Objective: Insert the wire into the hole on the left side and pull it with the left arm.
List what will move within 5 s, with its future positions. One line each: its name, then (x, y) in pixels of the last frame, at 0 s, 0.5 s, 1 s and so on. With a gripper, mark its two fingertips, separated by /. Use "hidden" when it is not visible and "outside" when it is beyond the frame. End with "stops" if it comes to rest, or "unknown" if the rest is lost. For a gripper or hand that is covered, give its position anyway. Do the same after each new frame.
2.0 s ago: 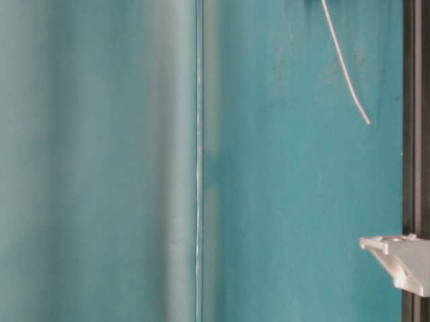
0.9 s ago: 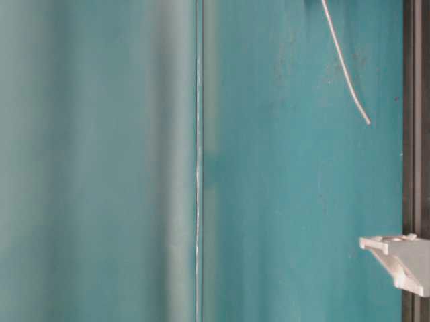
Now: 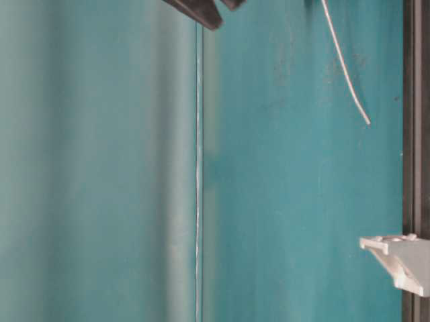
thin white wire: (343, 63) (343, 63) (343, 64) (344, 68) (333, 71) (328, 72) (326, 74) (257, 72) (226, 67) (215, 54) (221, 47)
right gripper: (215, 27)/(235, 8) (256, 48)/(281, 33) (285, 54)/(310, 43) (312, 57)/(338, 49) (319, 59)/(331, 54) (322, 60)/(327, 58) (320, 62)/(324, 60) (253, 65)/(258, 63) (223, 51)/(227, 49) (214, 23)/(219, 21) (222, 6)/(228, 5)

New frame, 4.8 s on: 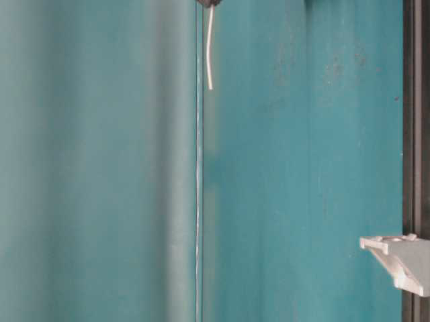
thin white wire: (208, 46) (242, 49) (294, 68) (358, 96) (381, 111) (393, 120) (402, 135) (405, 153) (400, 169) (397, 179) (397, 190)
right gripper: (208, 6)/(214, 5) (244, 7)/(249, 5) (295, 25)/(301, 23) (357, 56)/(364, 54) (381, 72)/(388, 70) (392, 81)/(400, 79) (401, 94)/(409, 93) (405, 111)/(412, 110) (401, 128)/(409, 126) (399, 136)/(406, 135) (400, 148)/(407, 147)
left gripper: outside outside outside outside outside (294, 319)/(304, 319) (292, 315)/(302, 316) (290, 311)/(300, 314) (288, 309)/(299, 312) stops

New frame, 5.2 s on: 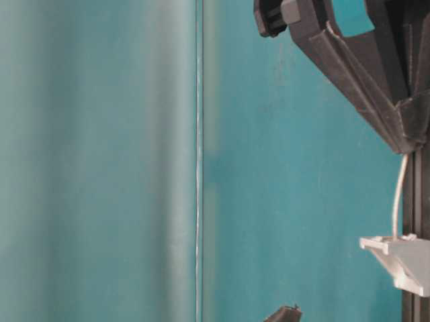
thin white wire: (397, 196) (396, 206) (395, 226) (391, 247) (382, 268) (381, 272) (380, 272) (381, 272) (381, 272) (394, 261) (398, 256)
right gripper: (400, 154)/(408, 152) (400, 164)/(408, 162) (398, 184)/(406, 183) (398, 205)/(405, 205) (400, 226)/(406, 227) (400, 231)/(406, 232) (400, 233)/(406, 233) (400, 233)/(406, 234) (398, 233)/(406, 234) (357, 197)/(400, 206) (341, 182)/(399, 194)
left gripper: (286, 307)/(298, 310) (286, 307)/(298, 310) (301, 298)/(312, 302) (318, 289)/(329, 294) (338, 279)/(349, 285) (345, 272)/(364, 288) (356, 276)/(394, 312) (368, 292)/(378, 297) (368, 292)/(379, 298) outside outside

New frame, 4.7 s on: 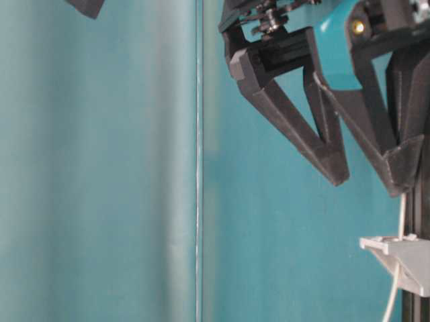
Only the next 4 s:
thin white wire: (399, 256) (397, 256) (395, 256) (392, 256) (393, 255) (394, 248) (396, 242) stops
right gripper: (341, 182)/(398, 195) (341, 181)/(399, 194) (342, 180)/(400, 194) (342, 180)/(400, 194) (335, 177)/(391, 190) (293, 164)/(338, 175) (258, 153)/(295, 163) (257, 152)/(294, 161) (265, 152)/(303, 160)

